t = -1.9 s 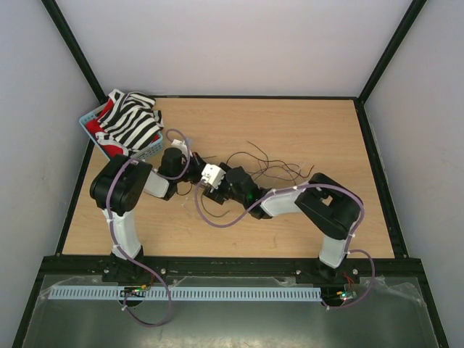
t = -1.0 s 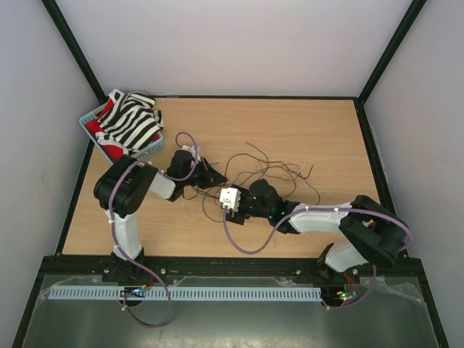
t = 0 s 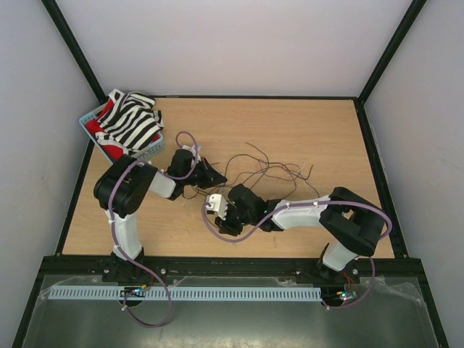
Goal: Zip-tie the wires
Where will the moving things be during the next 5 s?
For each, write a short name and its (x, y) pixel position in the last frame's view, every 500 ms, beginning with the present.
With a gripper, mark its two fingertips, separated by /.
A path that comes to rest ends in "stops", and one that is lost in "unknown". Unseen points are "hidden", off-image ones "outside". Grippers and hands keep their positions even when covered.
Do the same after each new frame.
robot's left gripper: (225, 179)/(226, 179) (223, 176)/(224, 176) (225, 174)/(225, 174) (225, 176)/(226, 176) (225, 176)/(225, 175) (227, 176)/(227, 176) (228, 174)/(228, 174) (228, 174)/(228, 174) (228, 174)/(228, 174) (224, 173)/(224, 173) (216, 174)/(216, 174)
robot's right gripper: (219, 232)/(220, 227) (206, 238)/(206, 236) (206, 239)/(206, 239) (198, 218)/(198, 217) (195, 209)/(195, 209) (196, 205)/(196, 203) (195, 210)/(197, 200) (206, 210)/(211, 191) (219, 213)/(222, 197) (220, 210)/(225, 192) (234, 193)/(248, 175)

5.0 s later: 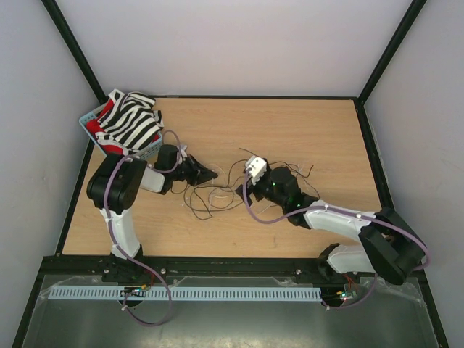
white zip tie: (215, 190) (213, 187) (211, 185) (213, 188) (215, 191) (215, 193) (215, 196) (217, 196) (220, 196) (223, 195) (225, 195)
robot's left gripper: (216, 175)/(216, 175) (210, 174)/(210, 174) (214, 162)/(214, 162) (223, 164)/(223, 164) (221, 170)/(221, 169) (218, 176)/(219, 176) (221, 178)/(222, 178) (225, 179)/(225, 179) (228, 177)/(228, 177) (235, 176)/(235, 175) (237, 176)/(237, 175)
robot's right gripper: (235, 191)/(250, 174) (246, 185)/(264, 173) (247, 186)/(265, 174) (235, 205)/(247, 191) (229, 226)/(240, 213) (223, 223)/(230, 216) (220, 221)/(226, 213) (218, 220)/(224, 212) (230, 203)/(242, 191) (231, 204)/(242, 193) (229, 214)/(236, 207)

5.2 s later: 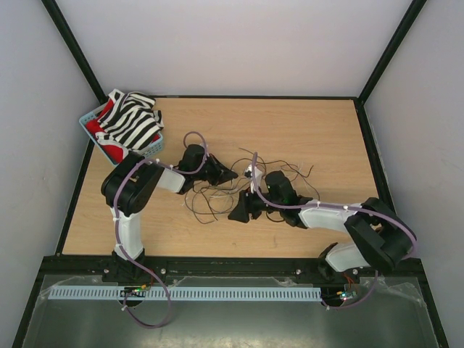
robot's right gripper: (228, 217)/(235, 211) (221, 209)/(230, 205) (219, 209)/(227, 206) (220, 209)/(224, 207) (221, 208)/(223, 207) (219, 206)/(225, 204) (216, 206)/(223, 205) (217, 206)/(221, 206) (219, 208)/(221, 207) (223, 209)/(223, 209) (227, 209)/(227, 208)

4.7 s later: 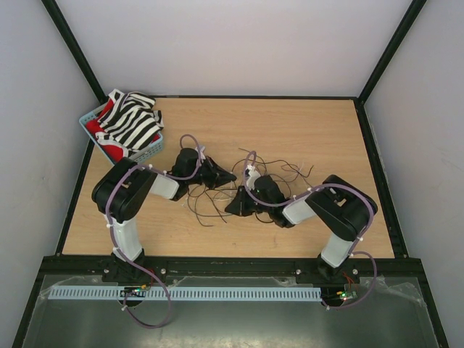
robot's left gripper: (235, 178)/(235, 178) (235, 180)/(235, 180) (234, 181)/(234, 181) (233, 177)/(233, 177) (232, 180)/(232, 180) (229, 184)/(229, 184) (228, 185)/(228, 185) (223, 179)/(223, 179) (223, 182)/(223, 182) stops
robot's right gripper: (226, 209)/(226, 209) (228, 209)/(229, 209) (231, 213)/(232, 213) (233, 214)/(233, 214) (232, 211)/(235, 211) (239, 199)/(247, 191) (226, 225)/(233, 207) (218, 233)/(223, 213) (212, 234)/(216, 215) (210, 233)/(214, 218) (207, 228)/(207, 228)

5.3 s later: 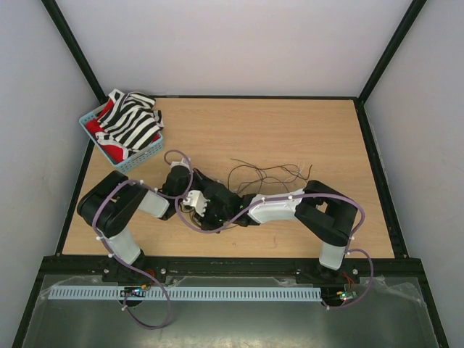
bundle of thin wires: (246, 193) (244, 194) (244, 194) (244, 194) (244, 194) (244, 194) (244, 194) (244, 194) (244, 185) stops
white zip tie: hidden hidden hidden hidden hidden (221, 205) (222, 205) (222, 202) hidden (220, 189) (223, 194)
robot's right gripper: (202, 229)/(202, 229) (197, 222)/(197, 222) (196, 214)/(196, 214) (194, 216)/(195, 212) (207, 220)/(210, 203) (226, 224)/(228, 206) (226, 234)/(225, 214) (219, 223)/(219, 204) (220, 199)/(221, 182) (221, 202)/(221, 182) (230, 210)/(233, 189)

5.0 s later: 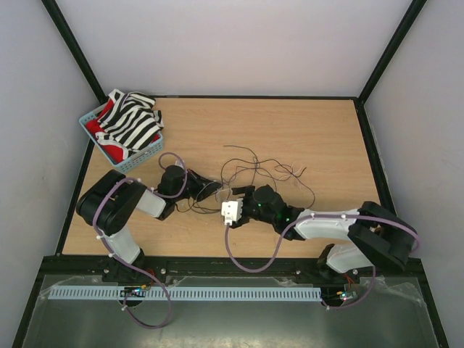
white zip tie: (223, 194) (223, 194) (223, 195) (223, 195) (223, 196) (222, 198) (220, 202) (218, 206) (219, 207) (223, 203) (225, 201)
robot's left gripper: (220, 185)/(220, 184) (219, 184)/(219, 184) (219, 185)/(219, 185) (219, 186)/(219, 186) (220, 186)/(221, 185) (221, 186)/(221, 186) (221, 186)/(222, 186) (222, 187)/(222, 186) (222, 187)/(222, 187) (224, 187)/(224, 187) (230, 183)/(230, 183)
robot's right gripper: (229, 209)/(231, 189) (229, 213)/(230, 195) (228, 215)/(227, 199) (222, 215)/(220, 199) (217, 218)/(214, 203) (214, 225)/(210, 210) (212, 226)/(209, 216) (210, 226)/(209, 224) (210, 227)/(210, 227) (218, 226)/(218, 226) (225, 220)/(225, 220)

